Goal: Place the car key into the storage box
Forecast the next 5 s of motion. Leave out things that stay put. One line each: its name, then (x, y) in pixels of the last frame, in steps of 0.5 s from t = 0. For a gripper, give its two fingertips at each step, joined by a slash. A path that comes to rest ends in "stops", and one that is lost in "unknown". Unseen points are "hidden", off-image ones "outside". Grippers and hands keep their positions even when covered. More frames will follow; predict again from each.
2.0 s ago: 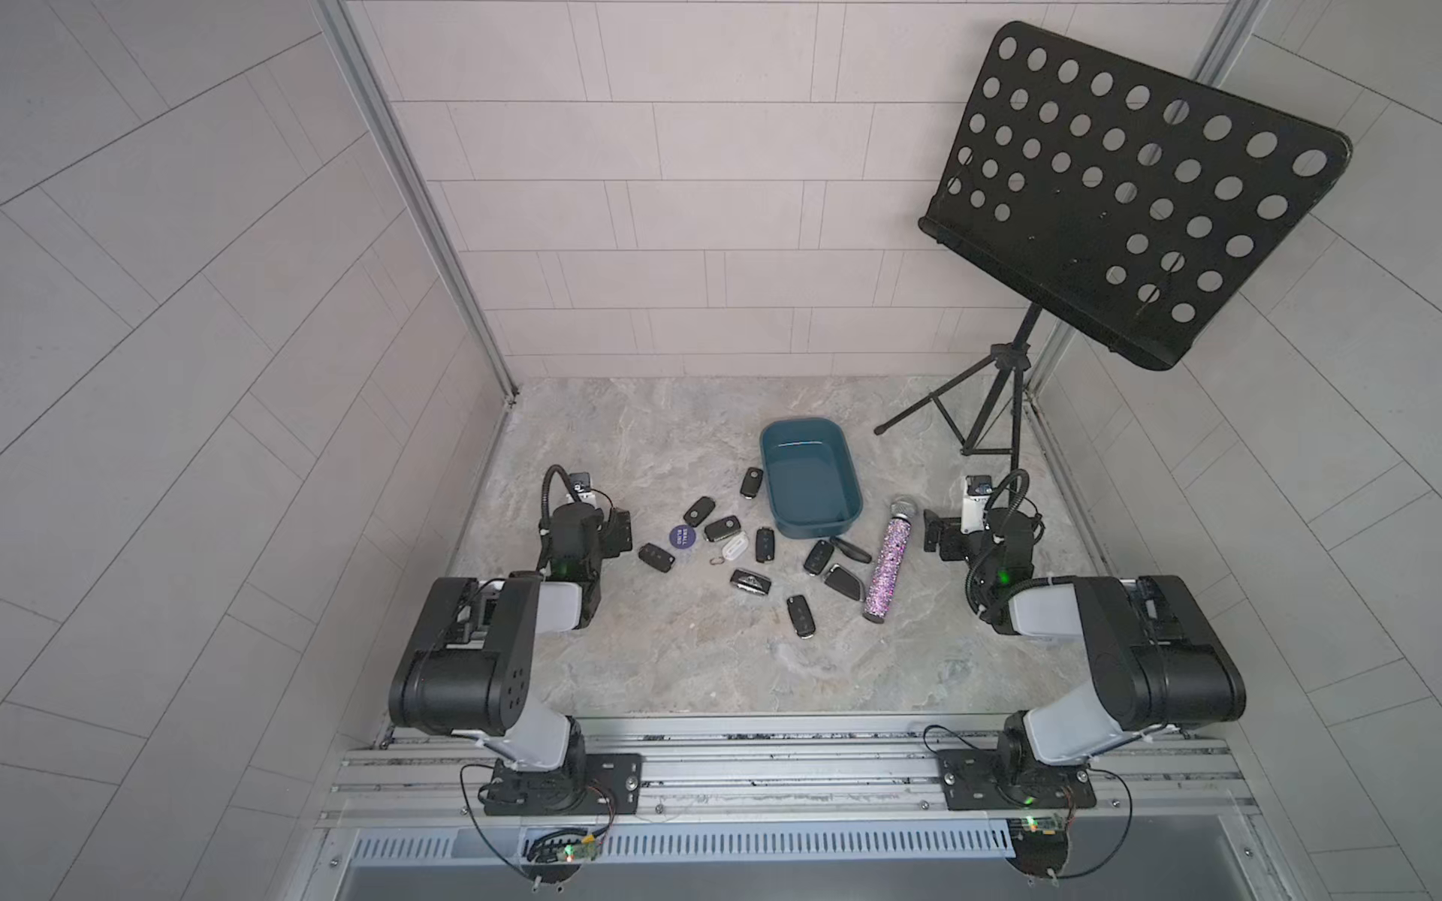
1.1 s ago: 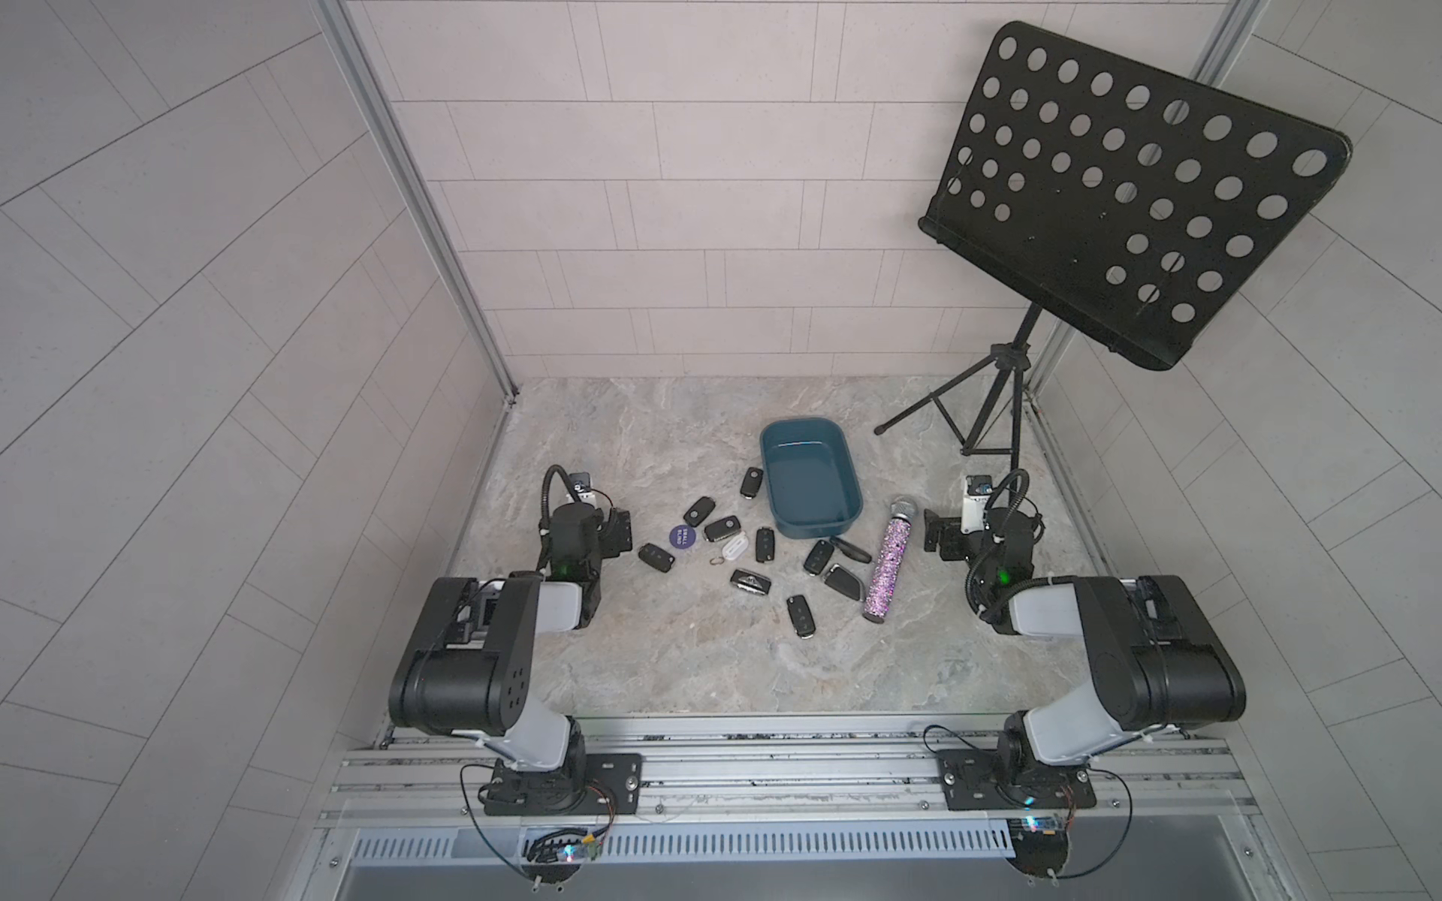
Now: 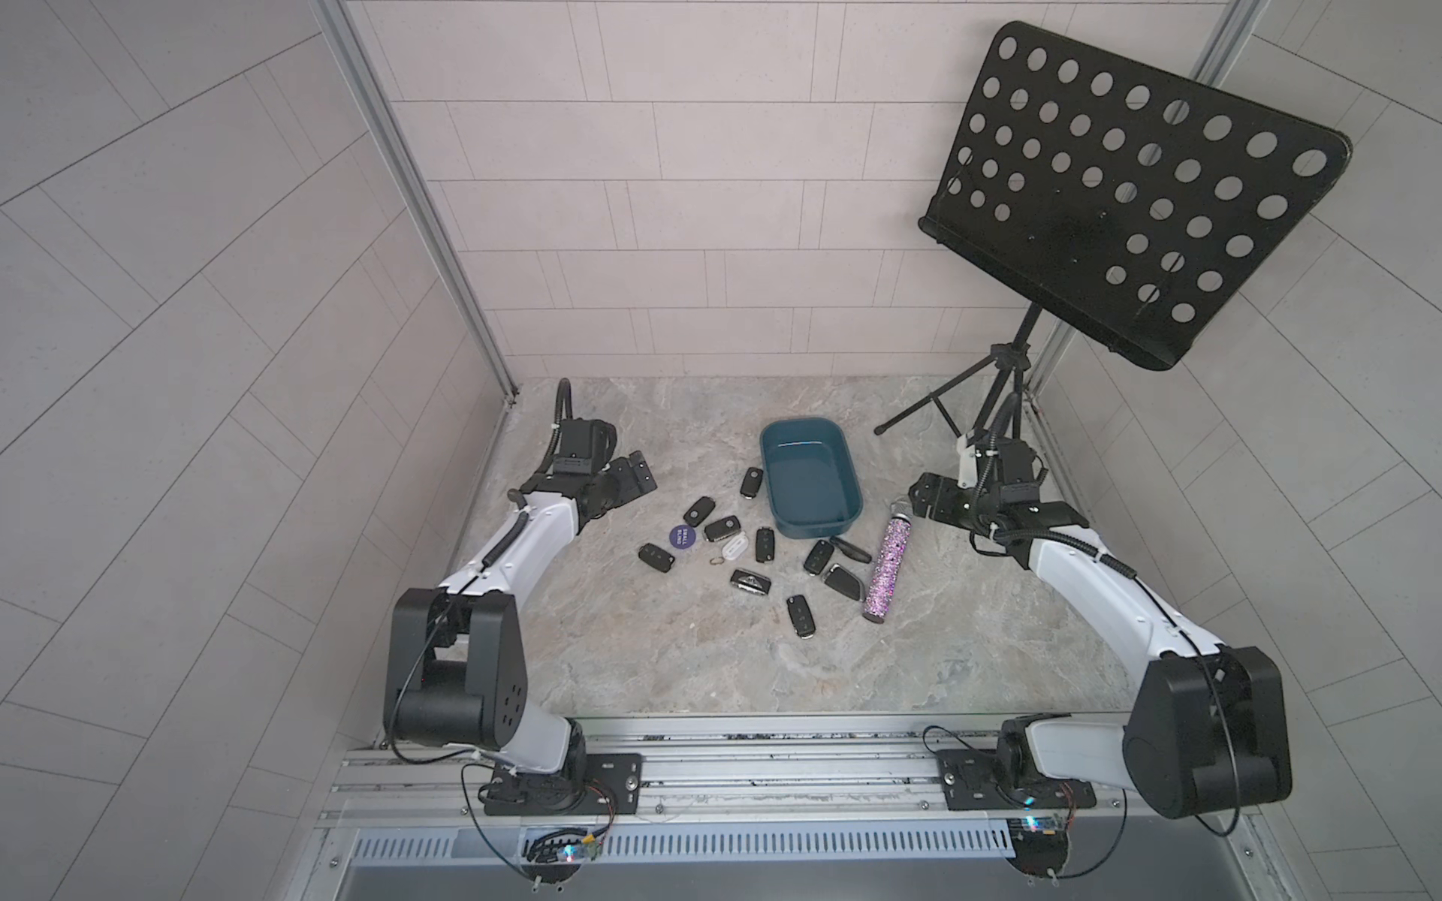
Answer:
black and silver car key: (852, 550) (852, 550) (852, 550) (852, 550) (852, 550) (852, 550) (853, 548) (861, 541) (823, 508) (795, 492) (790, 497)
left gripper: (642, 455)/(656, 487) (670, 488)/(653, 522) (685, 518)/(621, 552) (685, 516)/(619, 553) (685, 516)/(617, 554) (685, 516)/(617, 554) (686, 514)/(618, 553) (694, 505)/(624, 545) stops
right gripper: (915, 484)/(915, 511) (858, 535)/(871, 562) (844, 540)/(863, 567) (840, 539)/(863, 564) (839, 539)/(862, 563) (841, 541)/(860, 563) (844, 541)/(860, 562) (852, 534)/(865, 556) (815, 499)/(827, 523) (789, 481)/(800, 505) (783, 487)/(796, 509)

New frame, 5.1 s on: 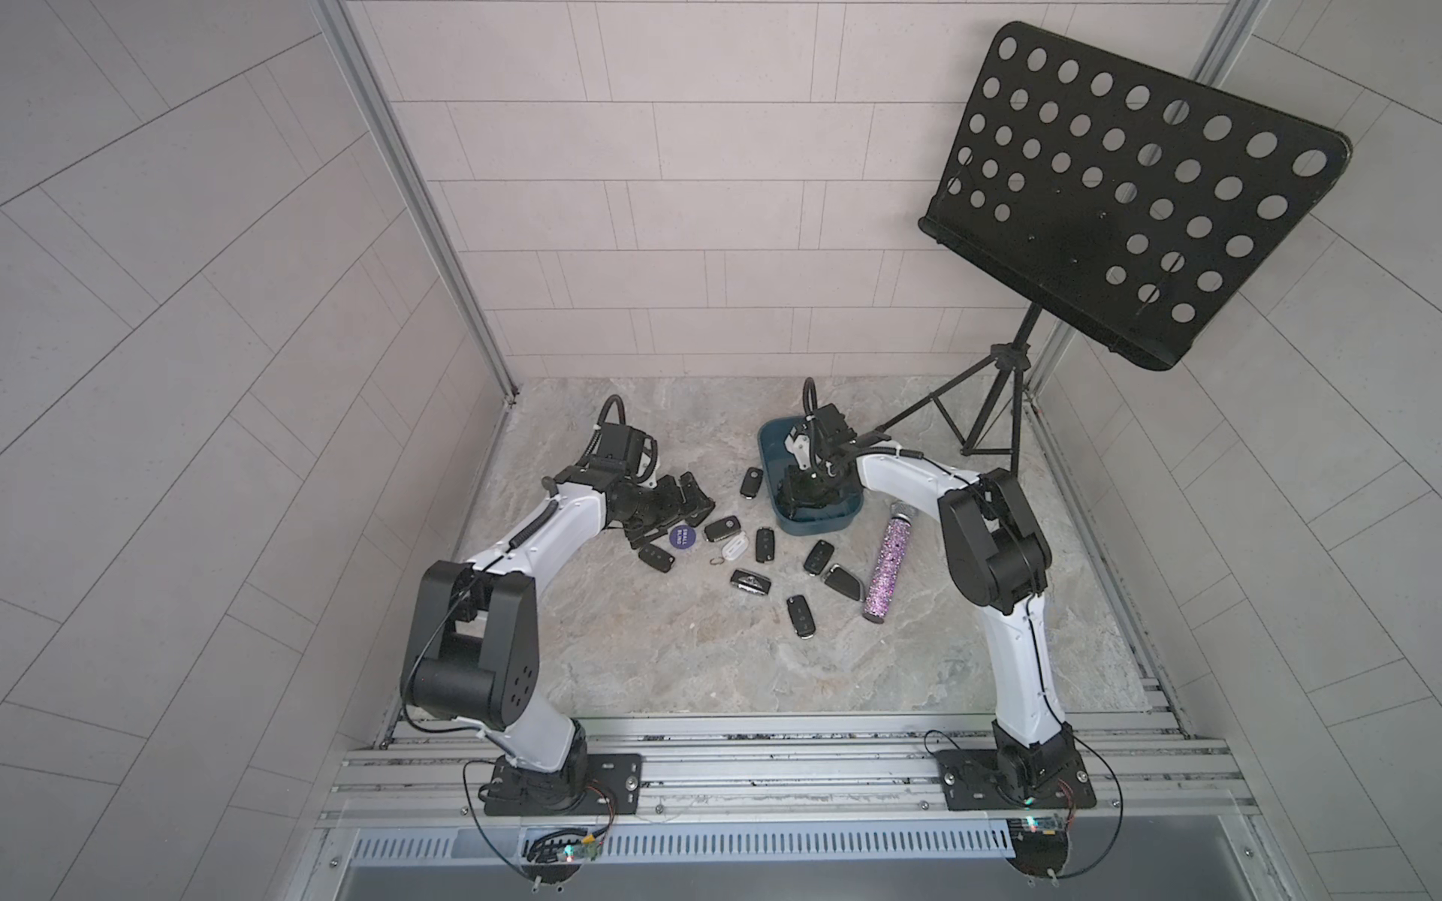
left gripper: (703, 505)/(635, 545) (703, 505)/(635, 545) (703, 498)/(636, 539) (704, 495)/(638, 534) (707, 494)/(638, 523) (733, 484)/(665, 493) (762, 478)/(697, 480) (772, 487)/(717, 480) (768, 487)/(722, 482) (765, 487)/(730, 482) (765, 474)/(736, 469)
right gripper: (782, 489)/(795, 509) (782, 489)/(798, 509) (787, 480)/(812, 504) (794, 476)/(824, 500) (810, 470)/(834, 489) (830, 503)/(850, 523) (844, 504)/(862, 527) stops

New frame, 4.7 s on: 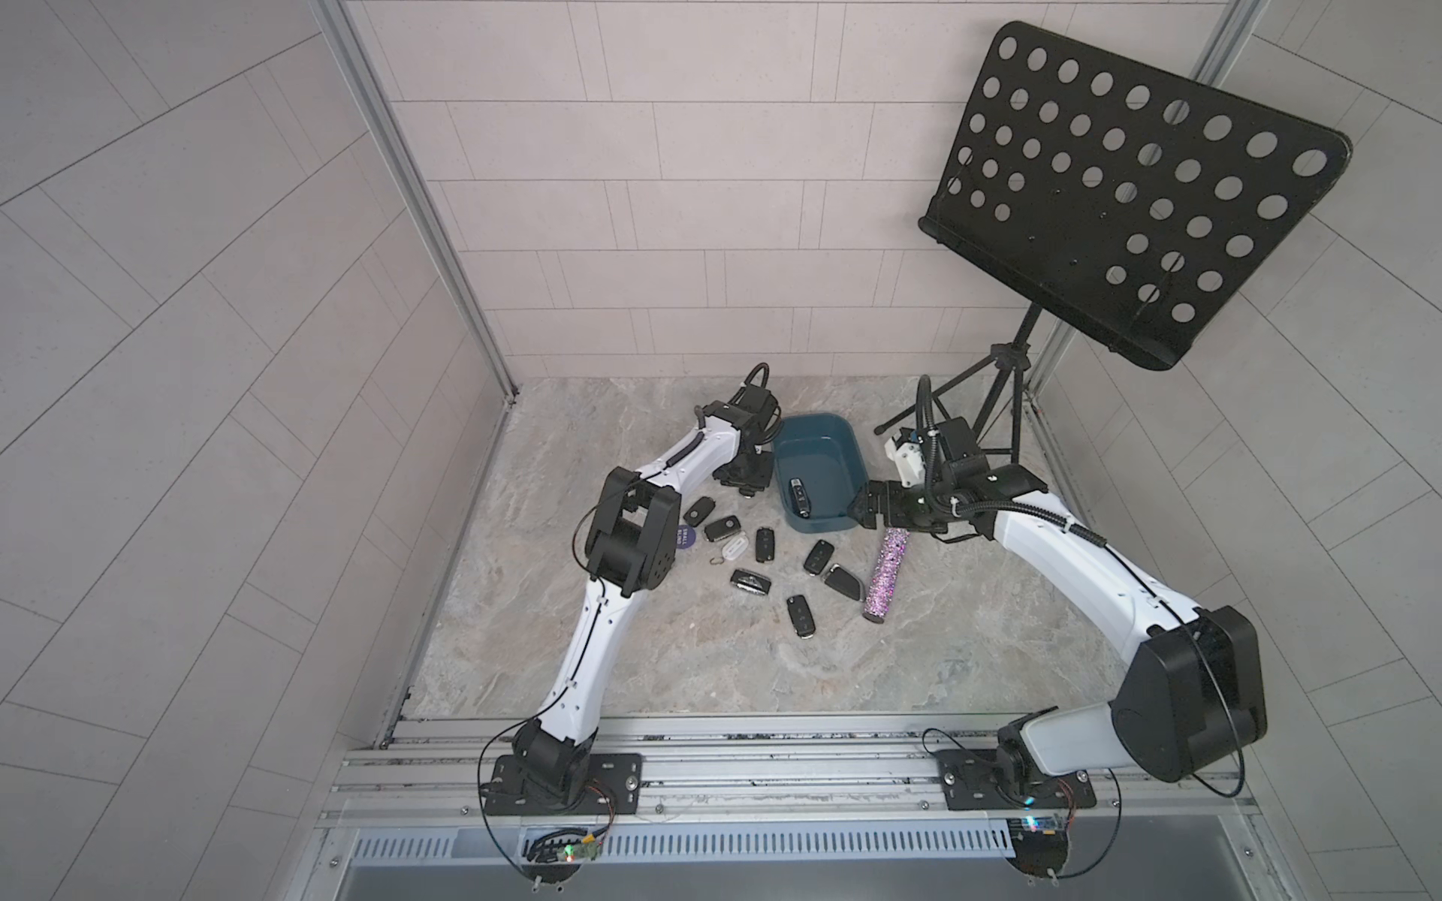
black car key: (750, 482) (754, 461) (783, 475) (814, 499) stops
left gripper: (764, 487)/(732, 482) (766, 467)/(738, 462) (795, 481)/(767, 477) (828, 505)/(798, 501) (826, 507)/(796, 502) (827, 507)/(798, 502) (830, 508)/(793, 502) (828, 493)/(778, 490) (792, 493)/(731, 499) (732, 516)/(656, 536) (721, 525)/(651, 561)
right gripper: (852, 502)/(868, 525) (857, 509)/(873, 530) (865, 509)/(880, 532) (872, 507)/(888, 532) (872, 508)/(888, 533) (872, 509)/(888, 534) (872, 509)/(888, 534) (864, 523)/(882, 547) (845, 549)/(870, 571) (824, 573)/(857, 595) (816, 570)/(845, 599)

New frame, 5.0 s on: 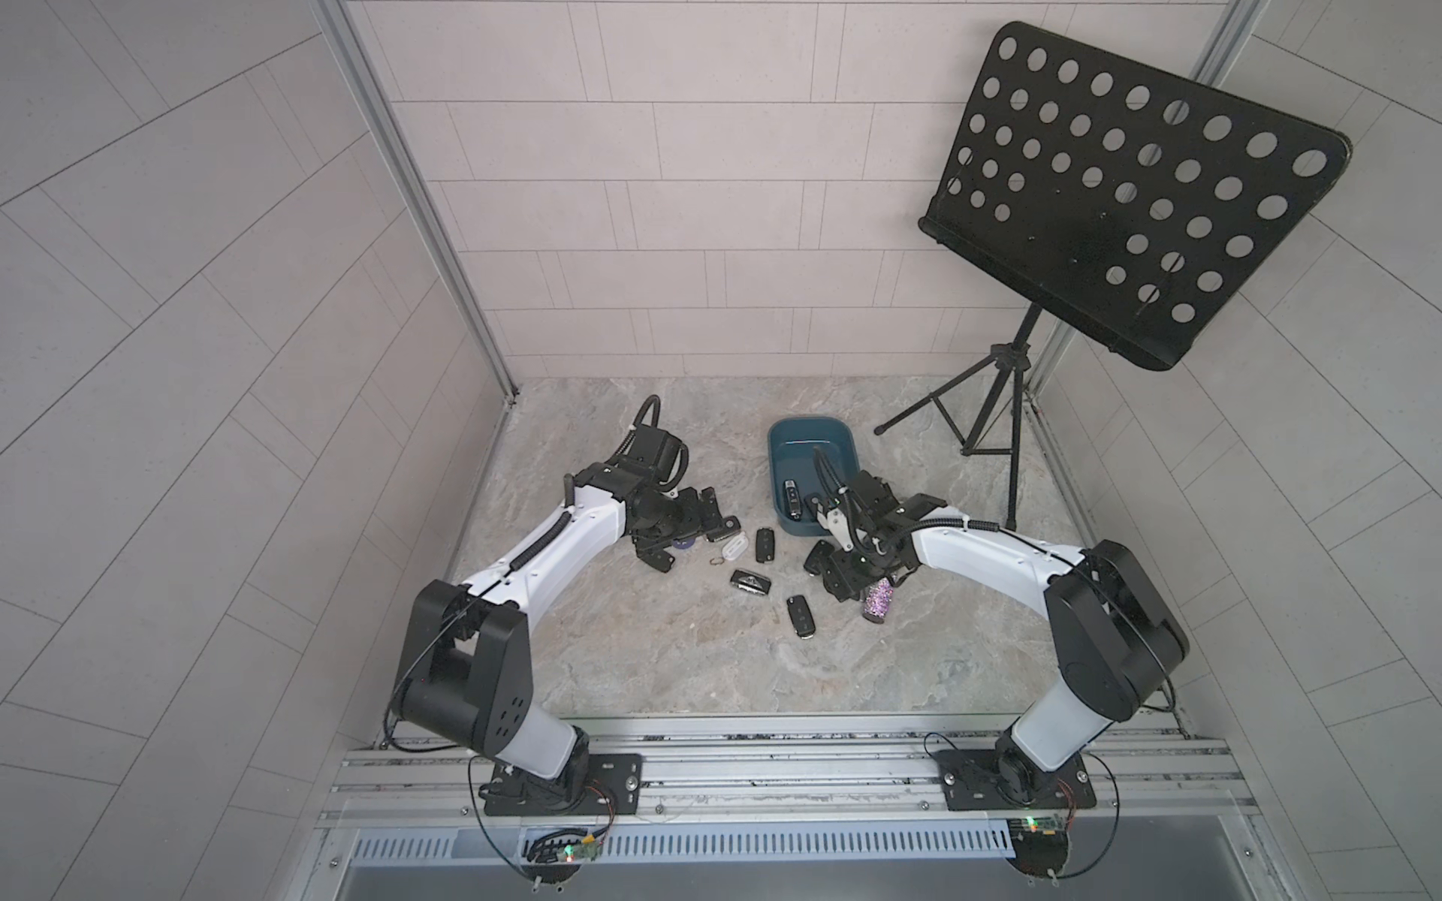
black car key: (845, 583) (845, 583) (844, 583) (843, 585) (843, 567) (839, 528) (832, 496) stops
left gripper: (721, 525)/(651, 561) (717, 524)/(646, 558) (713, 522)/(641, 555) (711, 519)/(638, 554) (712, 504)/(640, 538) (716, 491)/(643, 523) stops
right gripper: (816, 570)/(845, 599) (817, 572)/(845, 600) (821, 576)/(846, 600) (828, 580)/(849, 601) (831, 561)/(849, 582) (828, 521)/(847, 539) (823, 489)/(844, 503) (820, 489)/(840, 505) stops

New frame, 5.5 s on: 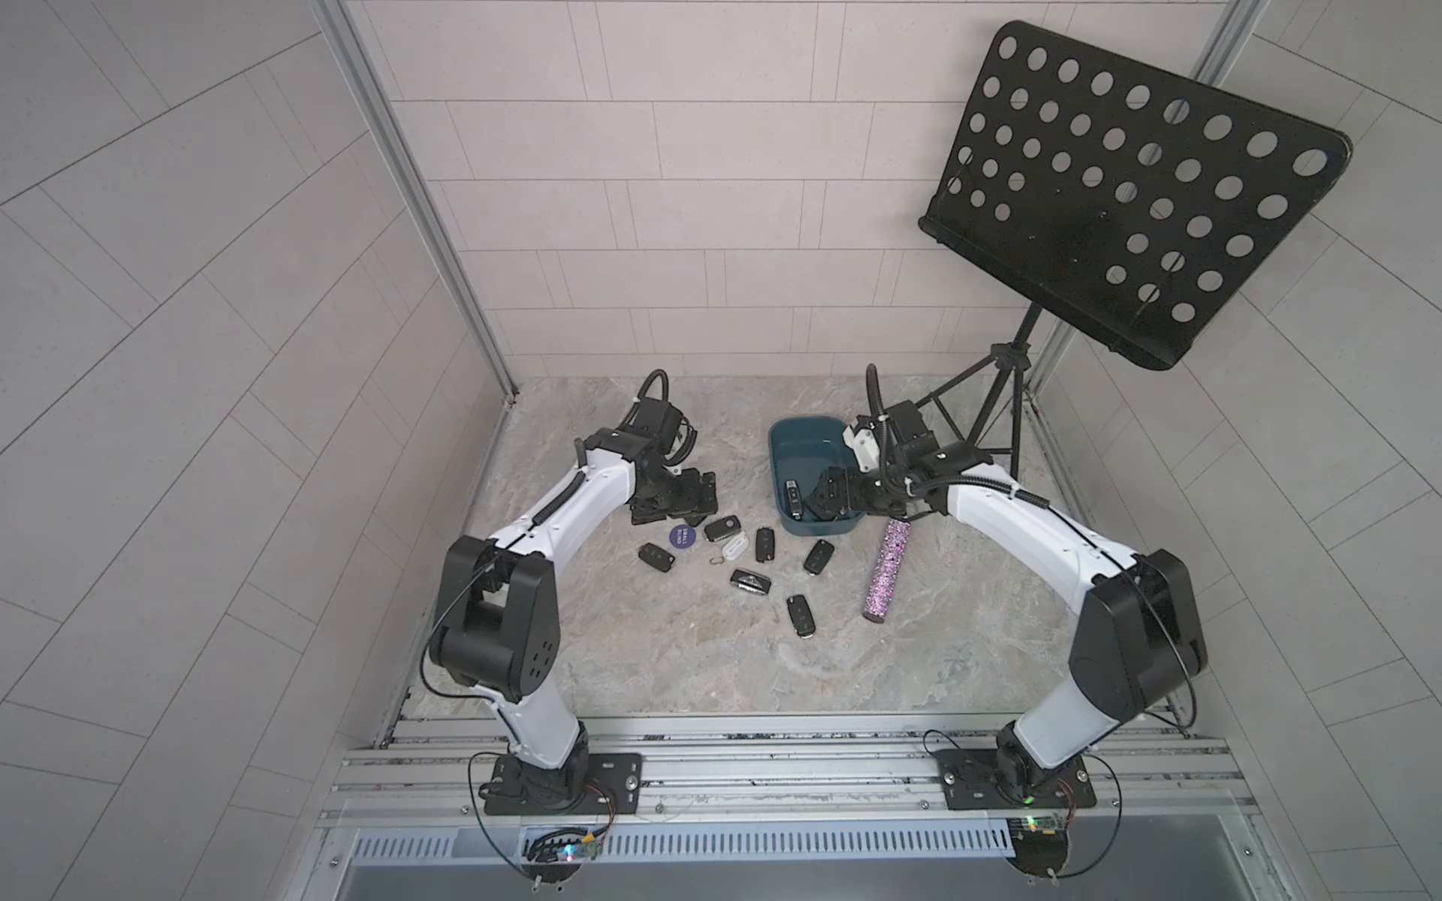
black car key: (723, 527) (723, 527) (723, 527) (723, 527) (723, 527) (724, 527) (727, 527) (729, 528) (730, 529) (759, 491) (782, 476)
left gripper: (714, 507)/(638, 520) (720, 532)/(649, 532) (721, 548)/(658, 536) (726, 551)/(667, 535) (735, 546)/(680, 532) (739, 540)/(697, 533) (741, 536)/(712, 534) (742, 536)/(716, 534) (743, 536)/(719, 534) (774, 496)/(746, 495) (797, 482)/(767, 478)
right gripper: (813, 493)/(840, 514) (822, 514)/(847, 538) (828, 522)/(853, 545) (830, 520)/(854, 544) (833, 519)/(856, 543) (835, 518)/(857, 543) (836, 518)/(858, 543) (837, 519)/(859, 544) (838, 520)/(861, 545) (848, 519)/(868, 543) (855, 521)/(874, 543)

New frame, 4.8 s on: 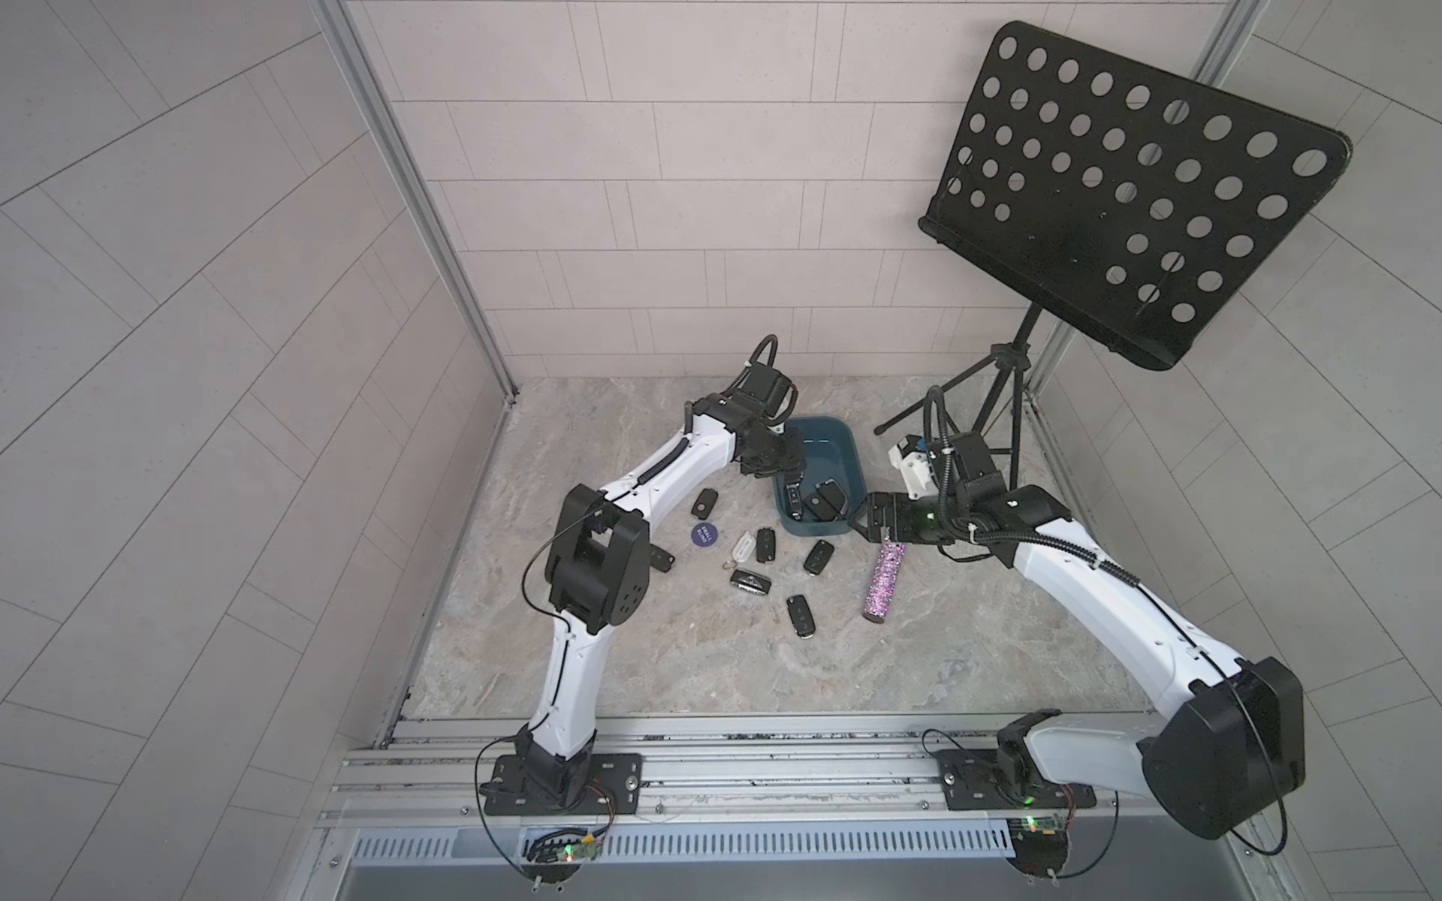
teal storage box: (816, 475) (816, 475) (813, 478) (784, 487) stops
black and silver car key: (793, 500) (793, 500) (791, 500) (759, 507) stops
black car key: (816, 507) (816, 507) (813, 509) (780, 518) stops
black car key: (829, 498) (829, 498) (827, 500) (798, 511) stops
black car key: (777, 466) (789, 491) (782, 498) (771, 511) (777, 482) stops
left gripper: (793, 471)/(764, 469) (802, 498)/(773, 493) (795, 505)/(766, 498) (784, 518)/(755, 511) (791, 489)/(762, 484) (795, 484)/(766, 480) (795, 484)/(762, 480) (792, 481)/(751, 478) (789, 471)/(735, 471) (735, 524)/(664, 545) (701, 545)/(629, 579)
right gripper: (854, 518)/(872, 541) (856, 525)/(876, 547) (856, 525)/(876, 547) (854, 520)/(876, 545) (854, 520)/(876, 545) (858, 523)/(879, 547) (872, 531)/(890, 556) (871, 537)/(889, 562) (852, 547)/(870, 574) (820, 559)/(842, 592) (807, 556)/(816, 590)

